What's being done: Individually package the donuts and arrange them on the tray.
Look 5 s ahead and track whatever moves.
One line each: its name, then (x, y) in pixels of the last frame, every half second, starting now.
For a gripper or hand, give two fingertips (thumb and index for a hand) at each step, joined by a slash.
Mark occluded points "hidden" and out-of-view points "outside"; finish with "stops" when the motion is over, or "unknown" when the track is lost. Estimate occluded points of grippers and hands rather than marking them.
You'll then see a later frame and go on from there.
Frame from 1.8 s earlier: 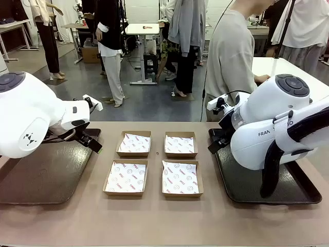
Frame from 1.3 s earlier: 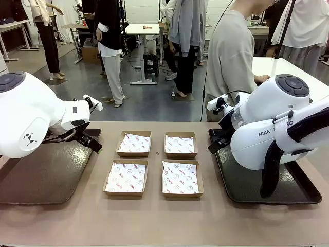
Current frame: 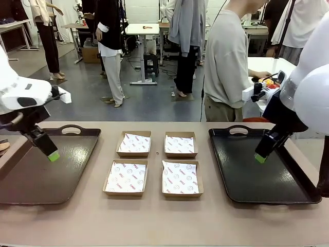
yellow sprinkled donut: (266, 82) (259, 80) (252, 77) (230, 78) (206, 76) (189, 86) (178, 90) (168, 93) (163, 95) stops
red glazed donut: (271, 87) (258, 84) (244, 81) (216, 80) (189, 76) (171, 83) (157, 87) (145, 91) (139, 93) (139, 96) (141, 94)
white-drizzled chocolate donut: hidden hidden (263, 86) (228, 86) (194, 82) (165, 90) (150, 95) (140, 100) (136, 104) (136, 108) (138, 106)
chocolate sprinkled donut: hidden hidden (271, 82) (242, 84) (212, 82) (185, 93) (174, 99) (166, 103) (163, 106) (163, 109) (165, 107)
small black serving tray: (275, 87) (267, 86) (259, 86) (231, 85) (203, 82) (178, 92) (164, 97) (154, 101) (151, 104) stops
hand on the left: outside outside (250, 93)/(245, 95) (211, 89)/(207, 92) (175, 81)/(172, 83) (150, 86)/(146, 86) (134, 91)/(129, 92) (120, 96)/(115, 98) (114, 101)/(110, 103) (114, 105)/(109, 108) (116, 103)/(111, 106)
hand on the right: (266, 78)/(272, 77) (267, 77)/(272, 77) (267, 77)/(273, 77) (249, 80)/(254, 81) (227, 80)/(231, 81) (207, 95)/(211, 98) (197, 100)/(202, 103) (190, 102)/(195, 106) stops
robot's left gripper: (56, 159)/(40, 145) (56, 160)/(40, 146) (55, 129)/(47, 137) (30, 94)/(36, 123) (13, 102)/(18, 131) stops
robot's right gripper: (278, 144)/(259, 159) (278, 145)/(259, 160) (279, 146)/(266, 142) (304, 136)/(314, 109) (319, 157)/(327, 130) stops

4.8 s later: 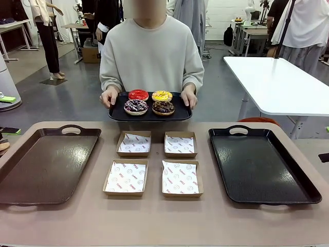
yellow sprinkled donut: (162, 96) (167, 94) (175, 93) (178, 91) (176, 90) (175, 87) (175, 87) stops
red glazed donut: (138, 95) (144, 93) (152, 91) (155, 89) (154, 88) (154, 86) (153, 85) stops
white-drizzled chocolate donut: (136, 107) (141, 104) (150, 101) (153, 100) (152, 98) (151, 94) (151, 93) stops
chocolate sprinkled donut: (163, 108) (168, 105) (177, 103) (180, 101) (178, 99) (176, 96) (176, 95) stops
small black serving tray: (150, 106) (156, 104) (164, 101) (167, 100) (165, 98) (164, 95) (164, 94) stops
hand on the left: (113, 104)/(109, 107) (119, 101)/(115, 103) (128, 98)/(124, 100) (131, 96)/(127, 99) (131, 95)/(126, 98) (131, 94)/(126, 96) stops
hand on the right: (187, 105)/(192, 108) (192, 102)/(196, 105) (199, 102)/(204, 105) (202, 100)/(206, 103) (200, 98)/(205, 101) (199, 96)/(204, 98) (198, 95)/(203, 98) outside outside outside outside
robot's right gripper: (320, 159)/(327, 133) (321, 159)/(328, 133) (316, 156)/(319, 130) (258, 105)/(242, 85) (228, 114)/(207, 105) (207, 136)/(186, 130) (206, 142)/(184, 137) (206, 142)/(185, 138) (206, 143)/(185, 138) (205, 138)/(184, 137) (205, 141)/(185, 141)

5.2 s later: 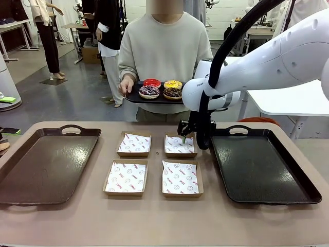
paper-lined cardboard box: (180, 145) (180, 145) (180, 146) (183, 137) (185, 128) (187, 119) (190, 111) stops
yellow sprinkled donut: (173, 85) (172, 85) (172, 85) (172, 85) (172, 85) (173, 86) (173, 86) (173, 85) (175, 84) (182, 94) (189, 110)
white-drizzled chocolate donut: (149, 92) (149, 92) (149, 92) (148, 92) (148, 93) (148, 93) (149, 94) (150, 96) stops
hand on the left: (129, 92)/(125, 94) (129, 92)/(124, 94) (129, 92)/(124, 94) (129, 92)/(124, 94) (139, 88)/(138, 89) (152, 83)/(156, 83) (166, 78)/(174, 77) (170, 83)/(178, 85) (172, 85)/(184, 84) (178, 95)/(192, 94) (173, 100)/(184, 101)
robot's right gripper: (202, 144)/(184, 143) (198, 144)/(187, 143) (193, 144)/(192, 144) (196, 137)/(196, 137) (205, 113)/(205, 113) (208, 108)/(208, 108) stops

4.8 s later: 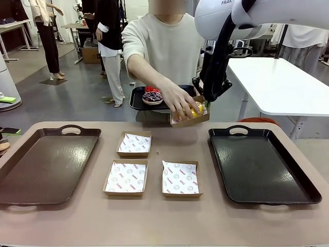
paper-lined cardboard box: (190, 112) (190, 112) (190, 112) (219, 115) (248, 118) (247, 128) (246, 129) (246, 129) (246, 129) (246, 130) (245, 134)
yellow sprinkled donut: (190, 110) (189, 111) (190, 111) (216, 115) (242, 118) (241, 128) (240, 129) (240, 129) (240, 129) (240, 130) (240, 135)
red glazed donut: (153, 90) (151, 89) (146, 94) (146, 92) (147, 90) (154, 87) (156, 86) stops
white-drizzled chocolate donut: (153, 98) (150, 98) (144, 103) (144, 101) (144, 98) (152, 96) (154, 94) stops
chocolate sprinkled donut: (176, 98) (174, 97) (169, 102) (169, 100) (169, 99) (176, 96) (179, 96) stops
small black serving tray: (165, 98) (163, 98) (157, 102) (157, 100) (157, 99) (165, 96) (167, 95) stops
hand on the left: (186, 109)/(199, 112) (153, 86)/(162, 83) (121, 100)/(119, 107) (122, 99)/(119, 104) (123, 98)/(119, 101) (131, 94)/(127, 97) (133, 93)/(129, 96) stops
hand on the right: (198, 96)/(202, 98) (196, 95)/(200, 97) (191, 97)/(196, 100) (191, 98)/(196, 101) (192, 98)/(197, 101) (199, 96)/(204, 99) (202, 95)/(206, 98) (203, 95)/(207, 98) stops
robot's left gripper: (14, 104)/(19, 132) (14, 104)/(19, 132) (18, 105)/(21, 133) (63, 92)/(49, 111) (98, 103)/(76, 110) (113, 116)/(91, 118) (122, 129)/(101, 129) (124, 137)/(103, 136) (123, 137)/(103, 136) (124, 137)/(104, 136) (128, 135)/(108, 134)
robot's right gripper: (207, 106)/(207, 106) (207, 106)/(207, 106) (208, 106)/(208, 106) (246, 100)/(245, 100) (263, 114)/(263, 114) (261, 125)/(261, 125) (260, 125)/(260, 125) (260, 125)/(260, 125) (260, 125)/(260, 125) (260, 126)/(259, 126) (258, 129)/(258, 129)

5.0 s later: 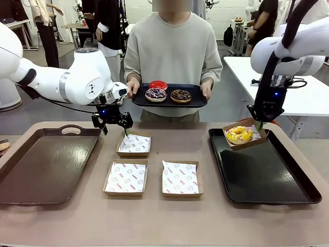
paper-lined cardboard box: (245, 134) (240, 136) (236, 138) (234, 139) (232, 139) (231, 137) (231, 138) (230, 139) stops
yellow sprinkled donut: (240, 135) (236, 137) (232, 139) (230, 139) (228, 139) (227, 138) (227, 138) (226, 139) stops
robot's left gripper: (128, 135)/(108, 134) (129, 136)/(109, 135) (128, 137)/(108, 136) (128, 138)/(108, 137) (128, 139)/(108, 138) (128, 139)/(108, 138) (128, 139)/(109, 138) (129, 140)/(109, 139) (127, 140)/(113, 140) (123, 140)/(118, 140) (120, 139)/(120, 139)
robot's right gripper: (258, 129)/(258, 129) (253, 130)/(253, 130) (250, 134)/(249, 134) (248, 135)/(247, 134) (246, 134)/(245, 134) (244, 133)/(244, 133) (244, 134)/(244, 134) (244, 136)/(243, 136) (253, 135)/(235, 134) (251, 135)/(234, 133) (253, 133)/(233, 129)

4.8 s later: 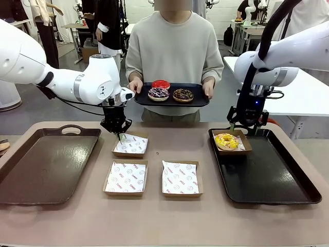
paper-lined cardboard box: (131, 144) (133, 143) (137, 122) (142, 112) stops
red glazed donut: (161, 85) (160, 84) (161, 83) (160, 84) (160, 85) (159, 83) (155, 87) (143, 110) (144, 114) stops
white-drizzled chocolate donut: (158, 94) (158, 93) (159, 92) (158, 93) (157, 95) (157, 95) (157, 96) (157, 96) (155, 95) (151, 96) (149, 97)
chocolate sprinkled donut: (183, 95) (182, 95) (184, 94) (182, 95) (182, 97) (182, 97) (181, 97) (182, 97) (179, 96) (175, 97) (173, 98)
small black serving tray: (172, 95) (171, 95) (172, 94) (171, 95) (171, 96) (170, 96) (170, 96) (170, 96) (168, 96) (164, 97) (162, 97)
hand on the left: (138, 93)/(134, 95) (139, 90)/(135, 92) (139, 89)/(134, 92) (155, 81)/(162, 77) (158, 86)/(168, 87) (155, 84)/(168, 84) (153, 87)/(166, 87) (153, 106)/(159, 109) (148, 92)/(155, 90) (135, 90)/(136, 90) (128, 95)/(124, 98)
hand on the right: (207, 95)/(211, 98) (206, 96)/(210, 99) (207, 95)/(211, 98) (206, 96)/(210, 99) (206, 97)/(210, 100) (205, 97)/(209, 100) (205, 97)/(209, 100) (205, 96)/(209, 100) (203, 96)/(206, 99) (199, 96)/(202, 99) (196, 96)/(200, 100)
robot's left gripper: (120, 139)/(120, 139) (121, 136)/(121, 136) (124, 116)/(124, 116) (129, 105)/(128, 105) stops
robot's right gripper: (252, 134)/(232, 131) (257, 129)/(237, 122) (305, 115)/(297, 94) outside outside outside stops

